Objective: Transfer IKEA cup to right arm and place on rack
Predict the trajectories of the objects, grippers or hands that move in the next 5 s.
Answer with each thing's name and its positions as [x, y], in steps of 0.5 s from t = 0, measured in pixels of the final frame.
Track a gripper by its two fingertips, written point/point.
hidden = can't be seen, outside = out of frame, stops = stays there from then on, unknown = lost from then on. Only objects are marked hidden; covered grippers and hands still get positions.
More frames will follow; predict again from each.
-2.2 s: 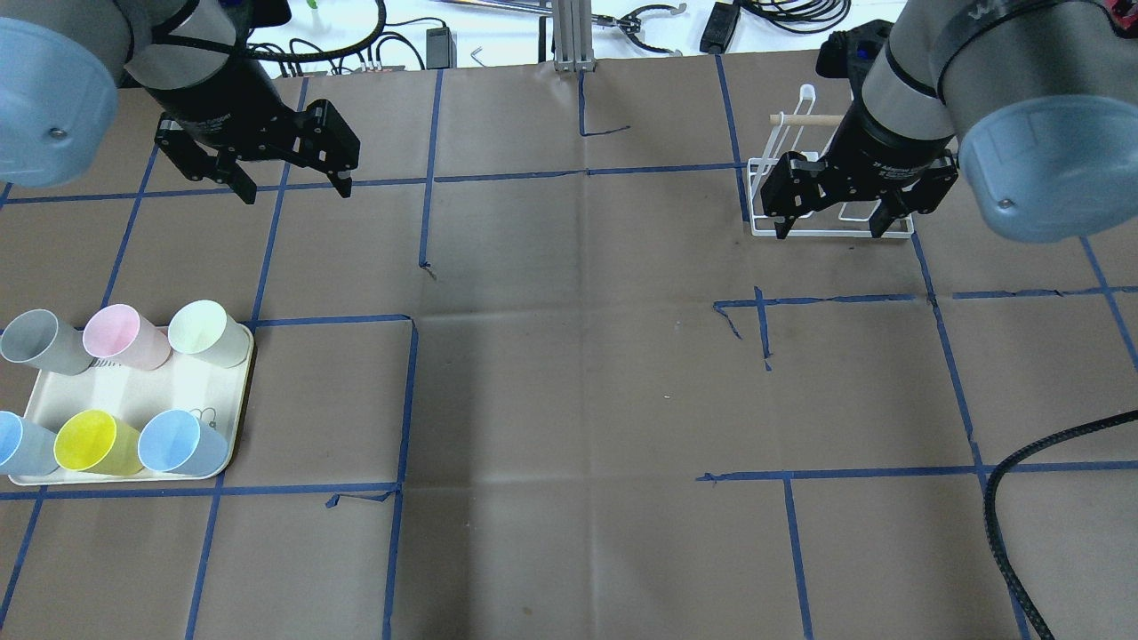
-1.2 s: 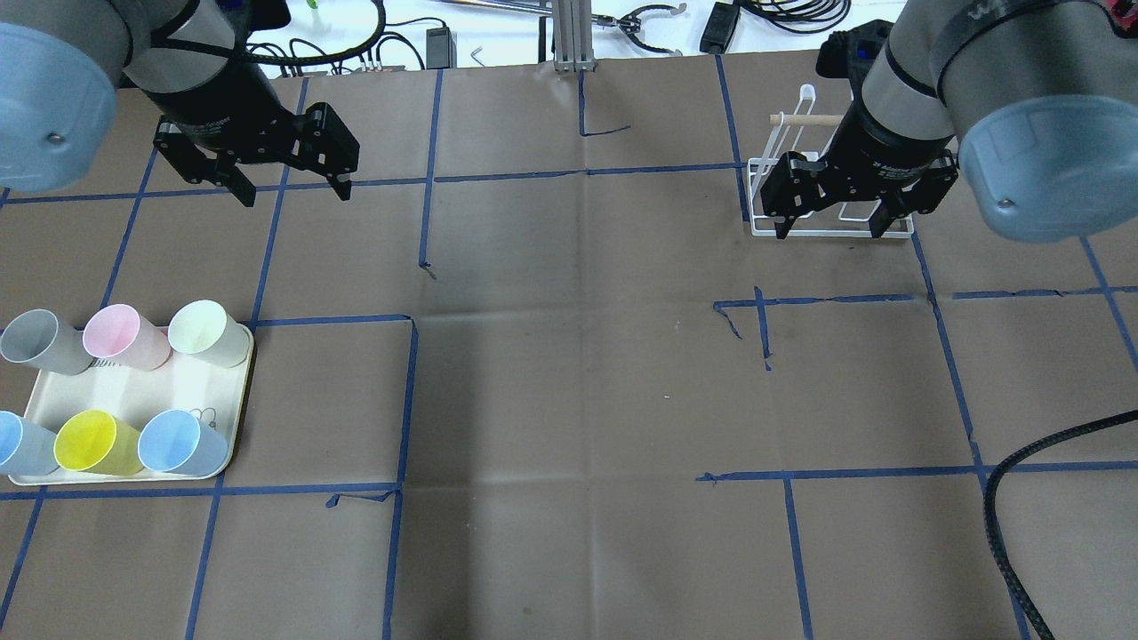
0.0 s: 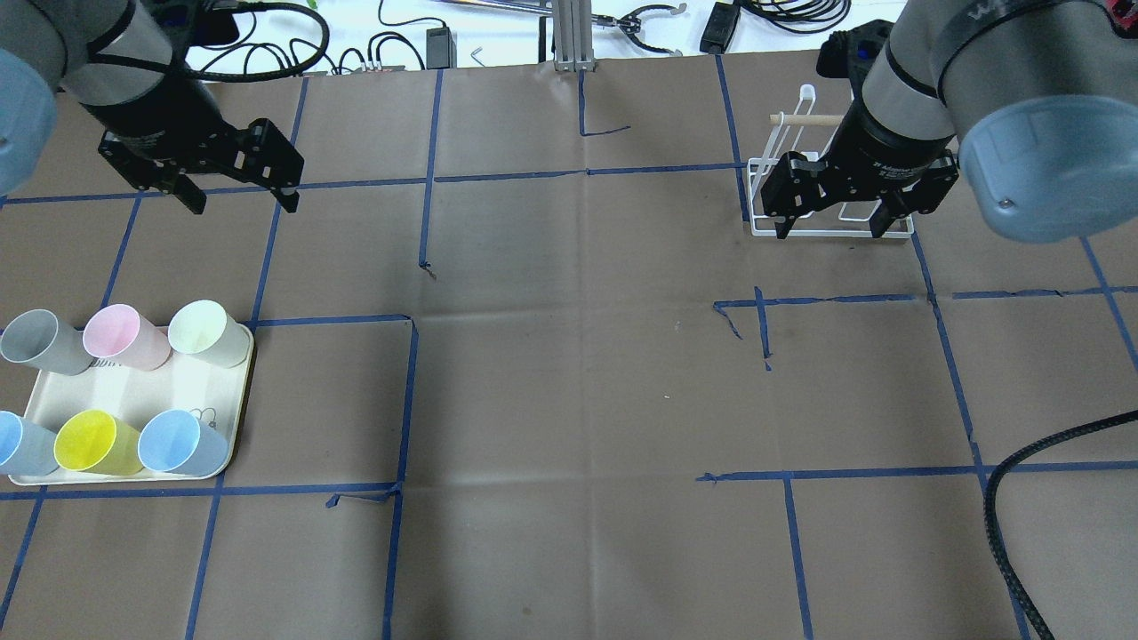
white cup: [208, 334] [208, 334] [208, 334] [208, 334] [208, 334] [208, 334] [203, 335] [216, 289] [242, 213] [267, 137] [391, 60]
robot's left gripper: [205, 208]/[291, 206] [114, 229]/[193, 232] [122, 256]/[196, 260] [173, 295]/[239, 298] [189, 324]/[251, 323] [192, 337]/[249, 335] [220, 335]/[226, 335] [197, 304]/[199, 304] [172, 226]/[174, 226] [277, 124]/[278, 124] [398, 55]/[399, 55]
robot's right gripper: [782, 232]/[868, 232] [782, 229]/[868, 229] [780, 218]/[866, 218] [770, 193]/[855, 199] [724, 155]/[794, 196] [689, 120]/[737, 181] [655, 119]/[683, 192] [624, 112]/[642, 194] [617, 105]/[635, 186] stops

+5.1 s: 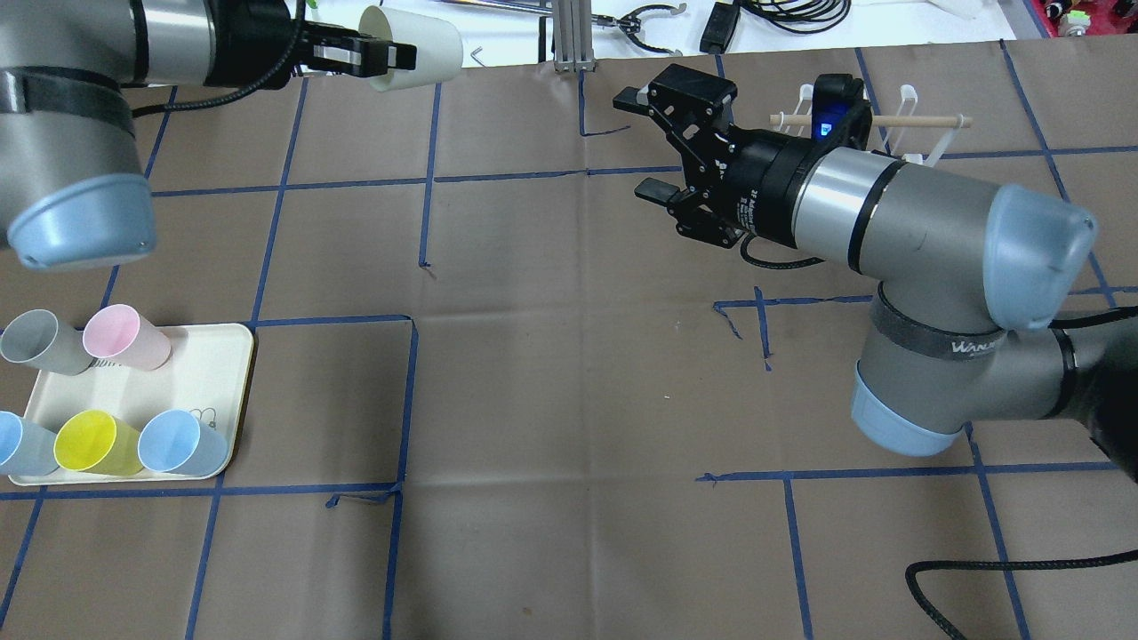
white cup: [411, 48] [518, 121] [539, 132] stops
robot's left gripper: [416, 58]/[417, 58] [518, 144]/[519, 145] [548, 161]/[550, 162] stops
robot's right gripper: [621, 100]/[640, 182] [622, 104]/[640, 186] [644, 97]/[654, 183] [634, 109]/[643, 194] [608, 107]/[617, 192] [584, 92]/[595, 177] [567, 82]/[580, 165] [557, 85]/[572, 167] [549, 90]/[563, 172] [549, 94]/[562, 165] [545, 99]/[556, 159]

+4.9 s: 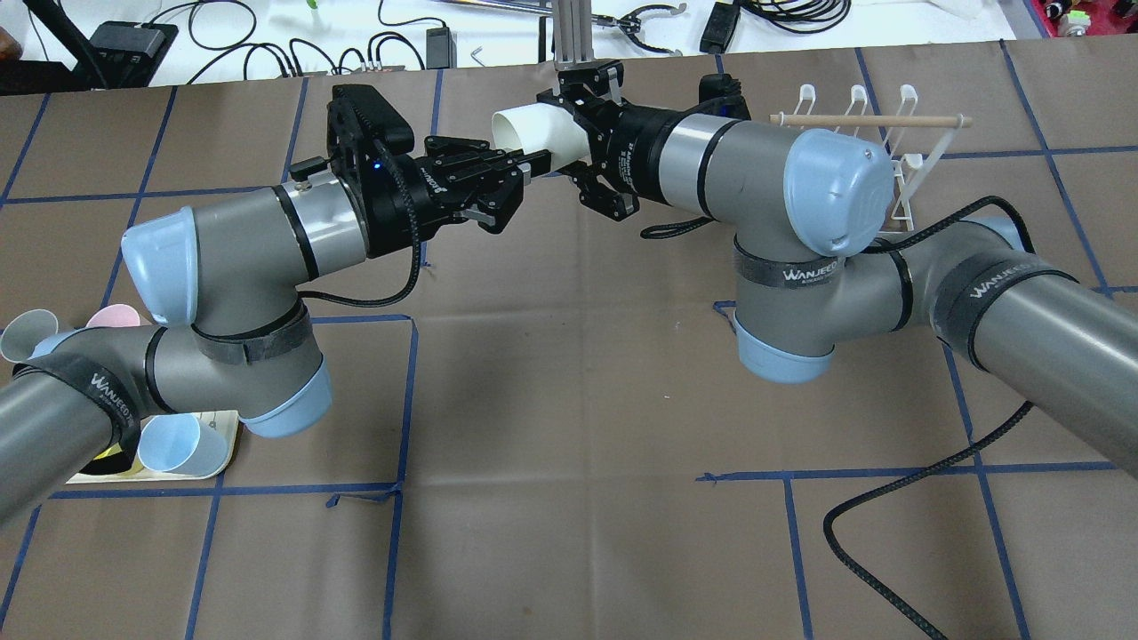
white cup: [542, 135] [541, 135] [555, 124] [607, 95] [696, 63] [780, 41] [806, 41] [816, 48] [813, 67] [803, 106] [798, 117]
robot's left gripper: [548, 155]/[550, 157] [536, 141]/[552, 155] [486, 122]/[532, 160] [406, 97]/[458, 131] [320, 93]/[380, 100] [293, 149]/[363, 141] [289, 190]/[372, 181] [237, 211]/[328, 208] [150, 234]/[240, 232] [75, 336]/[159, 334] [91, 393]/[166, 391]
robot's right gripper: [546, 99]/[556, 159] [545, 99]/[556, 158] [548, 91]/[559, 151] [607, 53]/[624, 108] [687, 18]/[725, 47] [759, 7]/[807, 8] outside [795, 26]/[841, 20] [789, 52]/[833, 46] [781, 61]/[842, 54] [781, 59]/[842, 51]

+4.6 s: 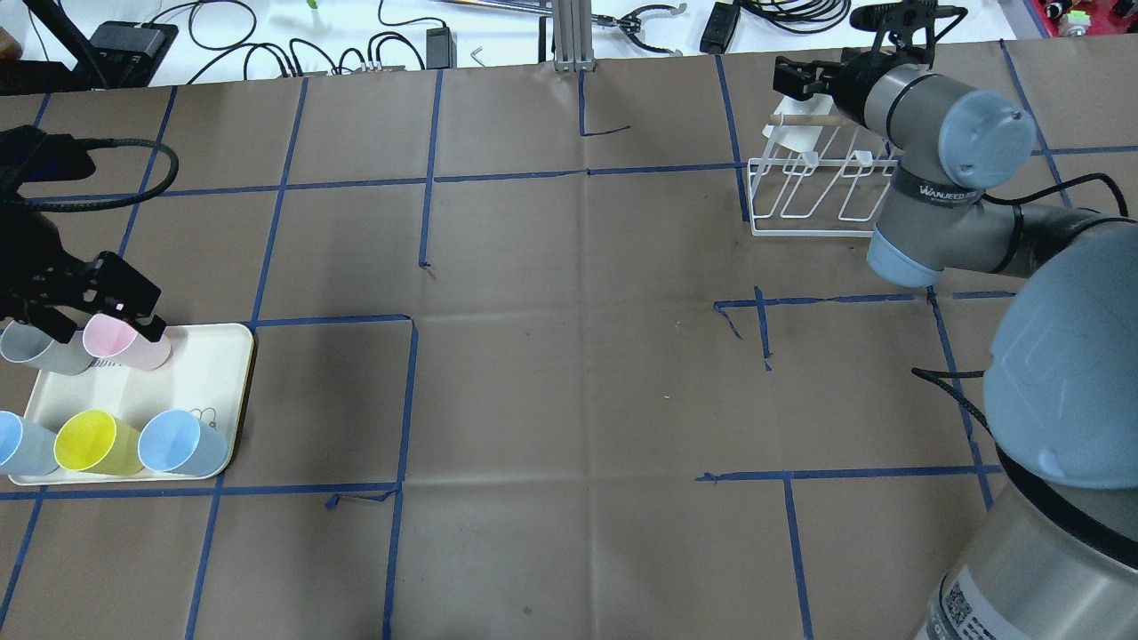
light blue cup: [181, 443] [181, 443] [181, 443] [181, 443] [161, 423] [123, 386] [84, 348] [150, 237] [227, 117] [311, 102] [396, 102]
robot's left gripper: [67, 359]/[149, 356] [108, 401]/[181, 400] [157, 428]/[224, 427] [176, 439]/[238, 439] [195, 441]/[223, 440] [185, 424]/[187, 424] [114, 351]/[116, 351] [132, 219]/[134, 219] [245, 90]/[247, 90] [331, 28]/[332, 29] [416, 72]/[417, 73]
robot's right gripper: [781, 61]/[841, 54] [780, 55]/[842, 47] [773, 20]/[839, 9] [718, 11]/outside [690, 18]/[745, 55] [648, 17]/[684, 82] [636, 0]/[656, 79] outside/[654, 78] outside/[657, 75] [638, 8]/[656, 85] [640, 19]/[651, 97]

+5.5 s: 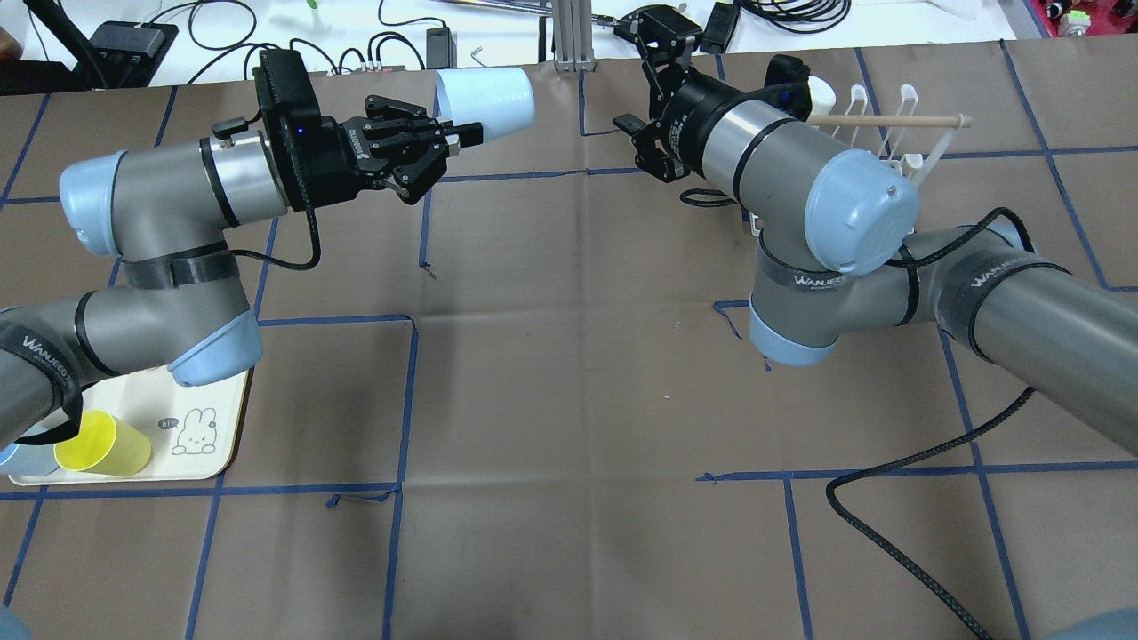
light blue cup: [484, 103] [491, 120] [496, 133] [496, 133] [496, 133] [496, 133] [496, 133] [495, 135] [490, 138] [493, 139] [521, 122]
robot's left gripper: [482, 128]/[483, 130] [494, 158]/[495, 160] [494, 160]/[495, 161] [494, 160]/[495, 162] [494, 160]/[495, 162] [494, 160]/[495, 162] [494, 160]/[495, 162] [494, 160]/[495, 161] [487, 144]/[496, 159] [456, 120]/[485, 168] [382, 99]/[416, 145]
robot's right gripper: [625, 30]/[623, 113] [595, 50]/[595, 132] [578, 68]/[580, 147] [553, 84]/[558, 162] [536, 90]/[539, 169] [515, 90]/[520, 169] [508, 86]/[514, 165] [502, 98]/[507, 155] [497, 102]/[503, 158] [497, 103]/[503, 159] [524, 86]/[530, 141]

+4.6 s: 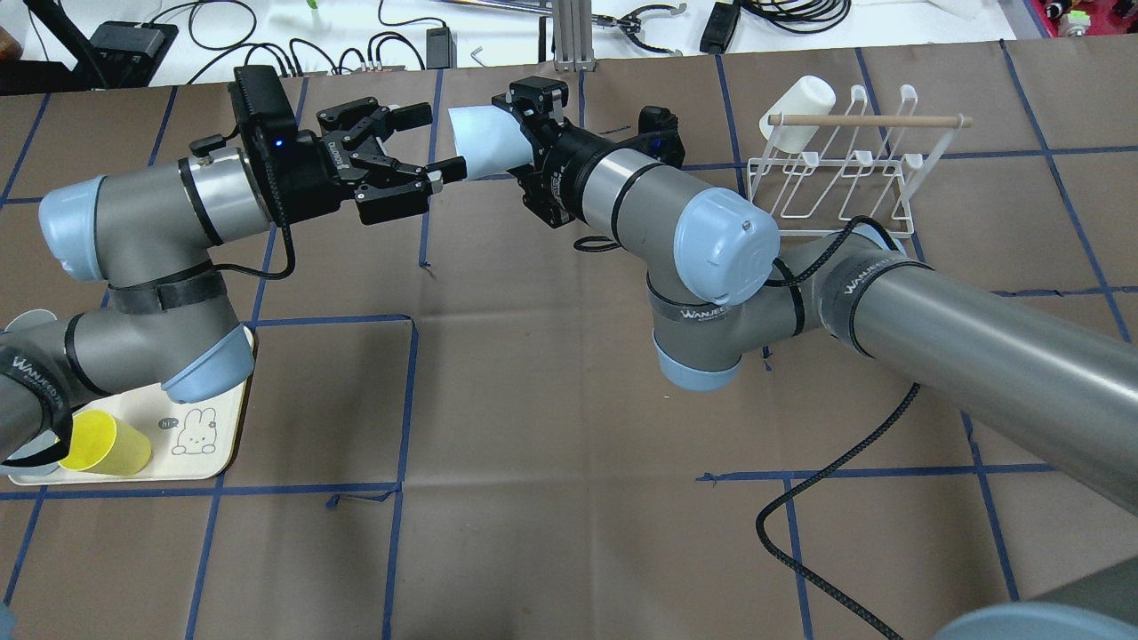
light blue cup: [494, 139] [533, 116] [585, 88] [694, 64] [805, 42] [910, 25] [929, 30] [923, 56] [917, 72] [916, 78] [899, 105]
robot's left gripper: [435, 113]/[468, 164] [371, 92]/[406, 136] [308, 40]/[359, 63] [262, 77]/[331, 70] [257, 154]/[340, 149] [256, 174]/[343, 170] stops
robot's right gripper: [500, 102]/[506, 158] [538, 77]/[544, 133] [595, 45]/[610, 96] [682, 12]/[713, 47] outside/[844, 16] outside outside [901, 36]/[949, 35] [896, 51]/[944, 51] [890, 60]/[949, 60] [889, 53]/[956, 54]

